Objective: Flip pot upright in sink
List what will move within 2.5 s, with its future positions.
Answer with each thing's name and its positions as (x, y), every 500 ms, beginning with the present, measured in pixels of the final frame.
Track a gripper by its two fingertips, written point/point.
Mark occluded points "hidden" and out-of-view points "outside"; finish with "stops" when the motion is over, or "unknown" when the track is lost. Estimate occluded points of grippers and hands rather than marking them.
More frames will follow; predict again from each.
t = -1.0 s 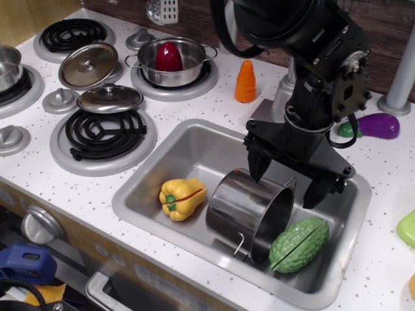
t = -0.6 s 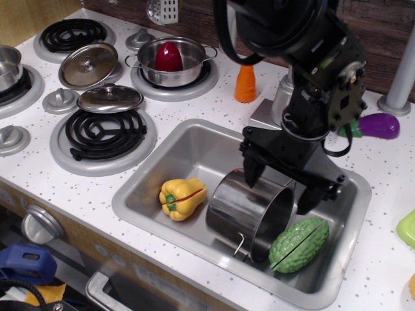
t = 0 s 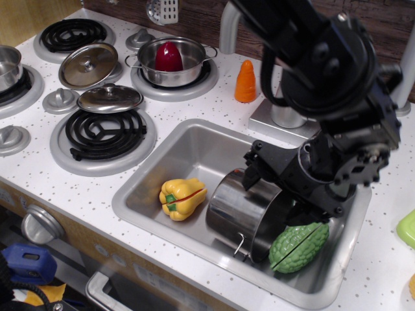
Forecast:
tall steel pot: (250, 215) (249, 215) (247, 215) (245, 208) (261, 220) (255, 222)
green bitter gourd: (299, 245) (299, 245) (299, 245) (299, 245) (308, 250) (307, 250)
black robot gripper: (246, 189)/(289, 224) (241, 191)/(274, 226) (228, 179)/(261, 215) (216, 182)/(233, 194) (221, 198)/(231, 202) (214, 191)/(234, 205)

